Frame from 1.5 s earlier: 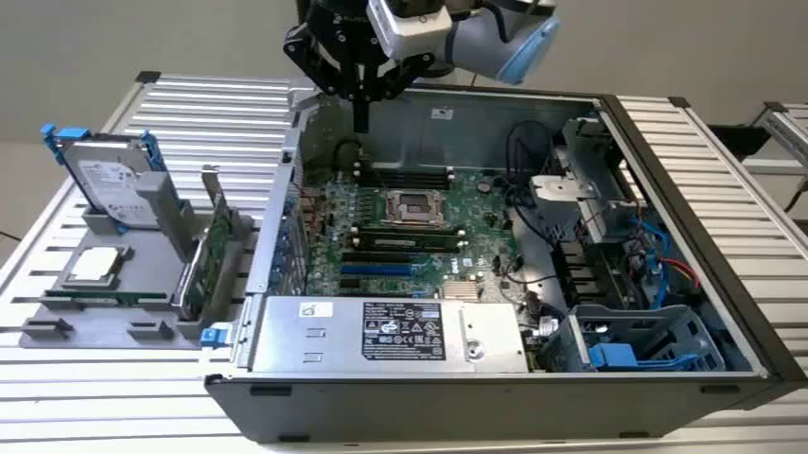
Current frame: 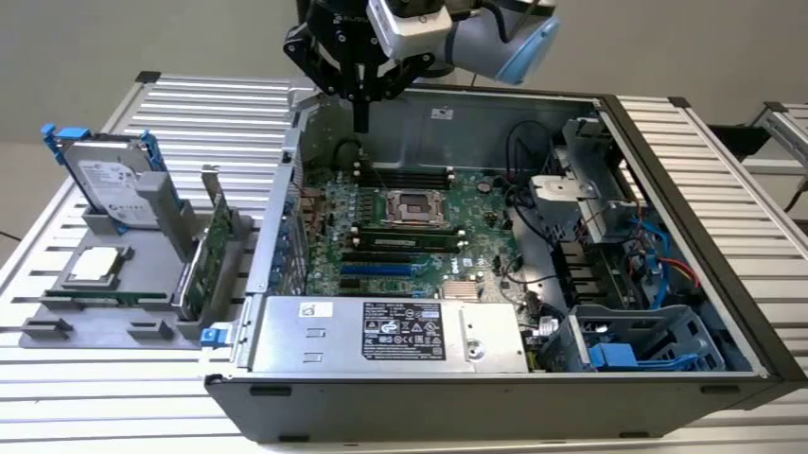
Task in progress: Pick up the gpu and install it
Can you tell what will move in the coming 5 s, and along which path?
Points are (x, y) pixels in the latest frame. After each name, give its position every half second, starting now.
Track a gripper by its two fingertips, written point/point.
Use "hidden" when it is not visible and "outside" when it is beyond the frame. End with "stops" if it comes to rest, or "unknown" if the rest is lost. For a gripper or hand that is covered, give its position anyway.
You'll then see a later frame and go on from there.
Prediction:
gripper: (364, 129)/(364, 129) (362, 129)/(362, 129) (357, 129)/(357, 129) (347, 129)/(347, 129) (337, 128)/(337, 128) (326, 128)/(326, 128) (315, 128)/(315, 128) (304, 128)/(304, 128) (288, 127)/(288, 127) (273, 127)/(273, 127) (261, 126)/(261, 126)

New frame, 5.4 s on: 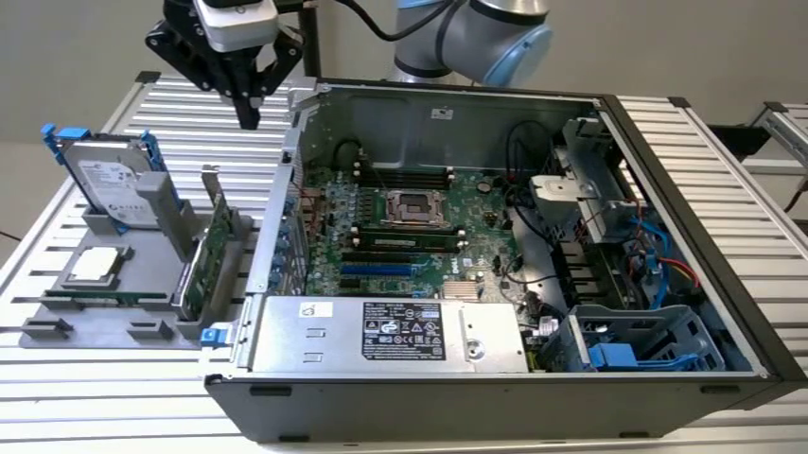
gripper: (253, 126)/(253, 126) (244, 126)/(244, 126) (233, 126)/(233, 126) (221, 125)/(221, 125) (210, 125)/(210, 125) (198, 125)/(198, 125) (189, 124)/(189, 124) (181, 124)/(181, 124) stops

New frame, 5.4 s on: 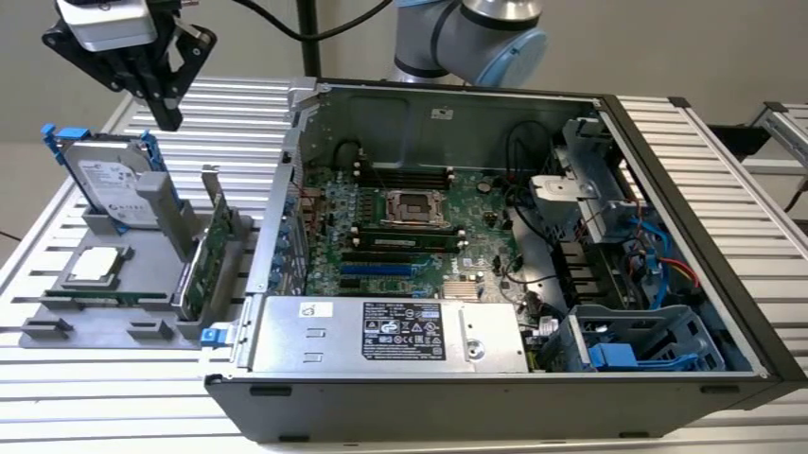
gripper: (175, 128)/(175, 128) (173, 130)/(173, 130) (172, 131)/(172, 131) (170, 132)/(170, 132) (169, 133)/(169, 133) (168, 134)/(168, 134) (167, 135)/(167, 135) (165, 136)/(165, 136) (164, 138)/(164, 138) (161, 143)/(161, 143) (158, 149)/(158, 149)

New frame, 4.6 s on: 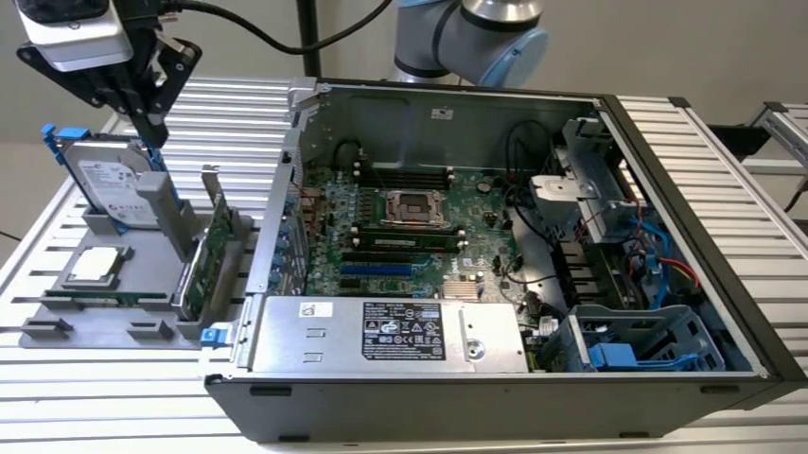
gripper: (161, 144)/(161, 144) (157, 150)/(157, 150) (154, 157)/(154, 157) (151, 163)/(151, 163) (148, 169)/(148, 169) (145, 175)/(145, 175) (143, 179)/(143, 179) stops

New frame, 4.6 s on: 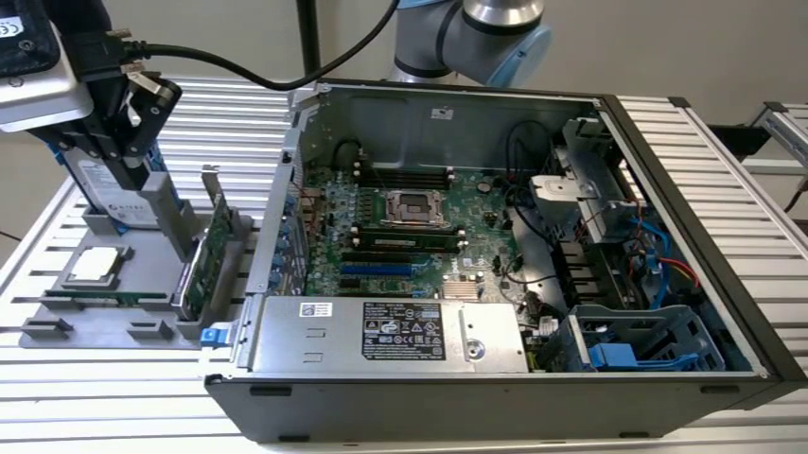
gripper: (140, 185)/(140, 185) (145, 184)/(133, 183) (186, 176)/(80, 171) (186, 176)/(80, 171) (186, 176)/(80, 171) (187, 178)/(81, 173) (190, 186)/(87, 180) (193, 193)/(92, 188) (196, 199)/(96, 194) (199, 202)/(100, 197) (202, 204)/(106, 199)

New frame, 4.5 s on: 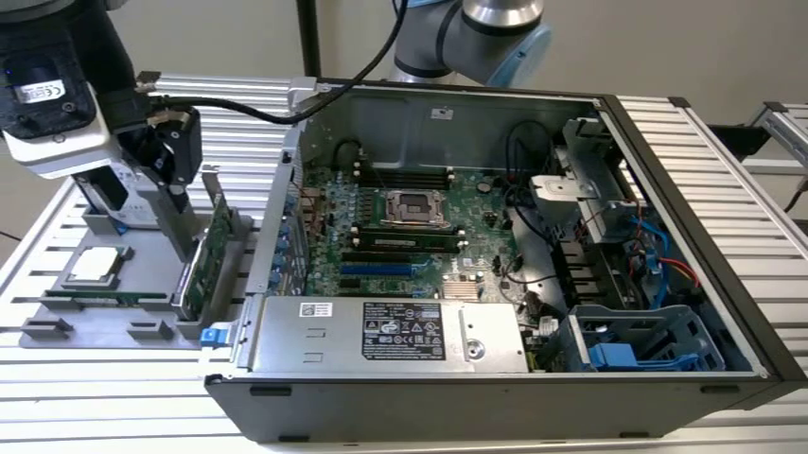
gripper: (199, 202)/(100, 197) (202, 204)/(106, 199) (206, 209)/(112, 204) (209, 216)/(117, 211) (212, 222)/(121, 217) (215, 226)/(126, 222) (218, 231)/(131, 226) (220, 236)/(135, 232) (222, 240)/(138, 236) (225, 242)/(143, 239) (228, 246)/(147, 242)

